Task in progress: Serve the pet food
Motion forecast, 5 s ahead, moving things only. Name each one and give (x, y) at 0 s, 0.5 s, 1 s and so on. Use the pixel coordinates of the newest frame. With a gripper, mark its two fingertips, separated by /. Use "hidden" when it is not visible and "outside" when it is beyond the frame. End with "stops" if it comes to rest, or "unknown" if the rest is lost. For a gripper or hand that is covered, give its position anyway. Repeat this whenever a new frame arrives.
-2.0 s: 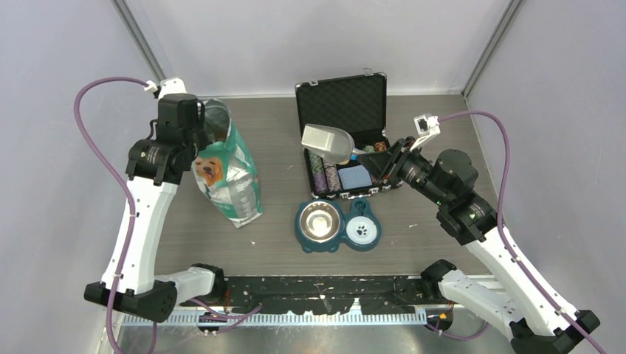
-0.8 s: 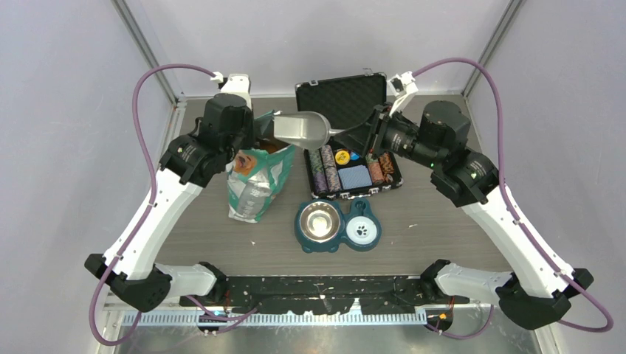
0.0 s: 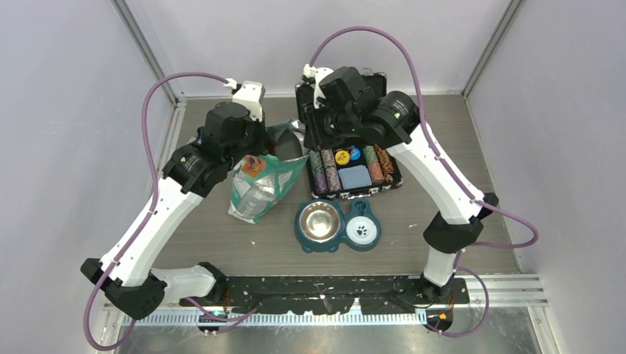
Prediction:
metal scoop: (292, 142) (280, 151) (282, 151) (288, 149) (296, 145) (295, 143) (296, 142) (300, 142) (302, 142) (304, 140) (308, 138)
robot's left gripper: (266, 133)/(266, 133) (275, 138)/(275, 138) (277, 139)/(278, 140) (266, 135)/(267, 135) (262, 133)/(263, 133) (260, 132)/(261, 133) (257, 131)/(258, 131) (261, 128)/(262, 129) stops
robot's right gripper: (308, 143)/(315, 140) (302, 153)/(310, 150) (296, 157)/(302, 157) (309, 150)/(315, 151) (322, 147)/(326, 149) (321, 145)/(324, 148) (322, 145)/(324, 149) (329, 144)/(332, 148) (334, 143)/(337, 146) (335, 137)/(339, 141) (347, 135)/(350, 139)

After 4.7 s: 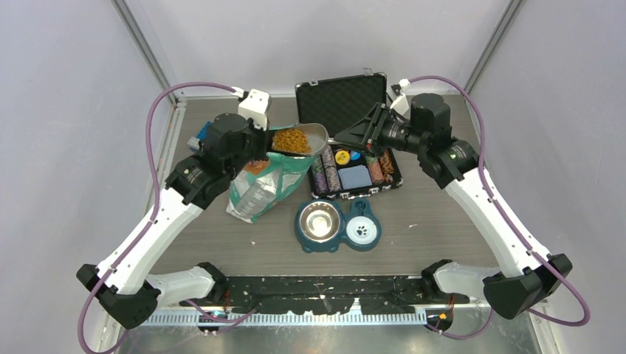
metal scoop: (306, 140) (310, 137) (313, 135) (310, 136) (309, 134) (309, 132) (320, 130) (343, 142) (350, 176) (355, 207) (351, 210)
robot's left gripper: (266, 133)/(267, 133) (263, 131)/(264, 131) (259, 130)/(260, 130) (258, 129)/(259, 129) (257, 128)/(258, 128) stops
robot's right gripper: (338, 137)/(341, 141) (348, 135)/(351, 139) (345, 137)/(347, 141) (343, 140)/(344, 144) (340, 138)/(340, 142) (340, 137)/(339, 141) (353, 136)/(352, 140) (375, 148)/(375, 151) (373, 185)/(375, 188) (377, 208)/(380, 211) (371, 211)/(376, 213)

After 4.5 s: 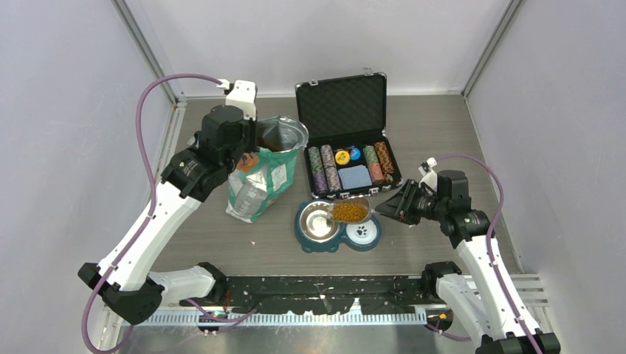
metal scoop: (355, 210) (351, 210) (347, 209) (343, 208) (343, 208) (343, 207) (344, 201) (349, 182) (337, 155) (313, 143) (298, 151)
robot's left gripper: (252, 127)/(253, 127) (254, 127)/(255, 127) (256, 129)/(257, 129) (257, 130)/(258, 130) (257, 132)/(258, 132) (259, 133)/(260, 133) (259, 136)/(260, 136) (258, 138)/(259, 138) (259, 138)/(259, 139) (259, 138)/(260, 139) (264, 140)/(265, 140)
robot's right gripper: (377, 209)/(381, 212) (370, 211)/(375, 213) (365, 207)/(370, 208) (363, 203)/(369, 204) (361, 203)/(367, 203) (359, 202)/(366, 202) (355, 201)/(362, 200) (362, 195)/(369, 194) (374, 158)/(380, 156) (322, 141)/(328, 137) (321, 143)/(325, 136)

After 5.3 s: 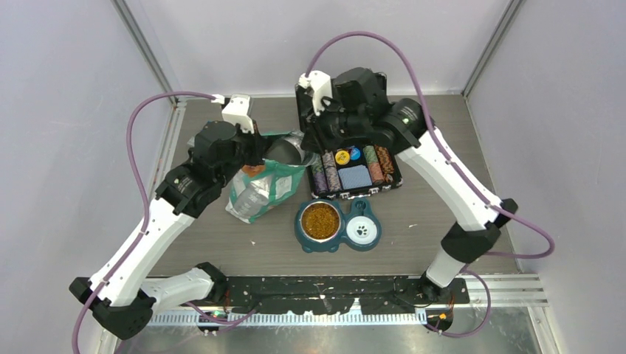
metal scoop: (291, 152) (285, 154) (278, 155) (284, 155) (296, 154) (298, 153) (298, 152) (295, 152) (294, 153) (294, 154) (300, 156)
robot's right gripper: (304, 145)/(309, 140) (305, 153)/(312, 150) (292, 159)/(299, 158) (299, 154)/(304, 154) (323, 151)/(329, 151) (327, 150)/(332, 151) (329, 151)/(332, 154) (325, 152)/(325, 155) (323, 156)/(323, 159) (322, 158)/(321, 161) (330, 162)/(330, 165)

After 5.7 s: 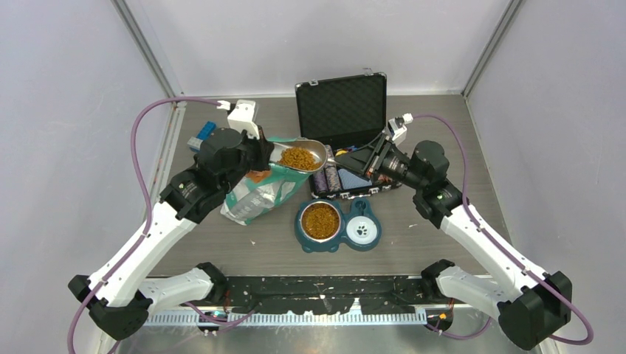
metal scoop: (305, 155) (317, 151) (334, 146) (348, 160) (351, 191) (353, 210) (353, 214) (349, 210) (347, 208) stops
robot's right gripper: (337, 157)/(338, 160) (352, 152)/(353, 155) (365, 151)/(366, 153) (380, 166)/(382, 169) (376, 199)/(379, 203) (377, 213)/(381, 216) (374, 210)/(378, 213) (367, 204)/(373, 206) (362, 202)/(368, 203) stops

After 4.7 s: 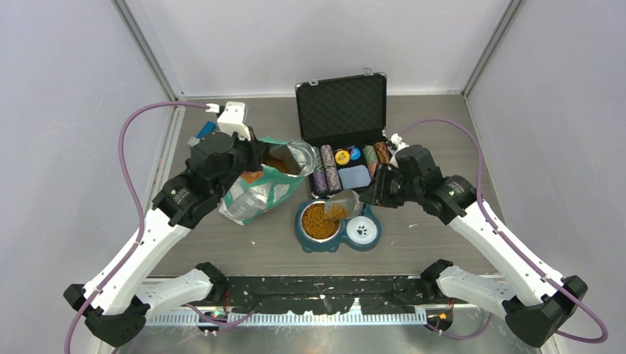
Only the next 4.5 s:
metal scoop: (347, 204) (349, 204) (350, 204) (351, 199) (355, 171) (321, 159) (301, 158) (282, 158) (277, 158) (287, 158)
robot's right gripper: (362, 199)/(368, 200) (366, 201)/(373, 202) (363, 197)/(370, 197) (364, 198)/(371, 197) (381, 172)/(388, 170) (341, 154)/(345, 149) (319, 152)/(324, 146) (297, 163)/(304, 158) (291, 167)/(297, 164) (301, 163)/(308, 162)

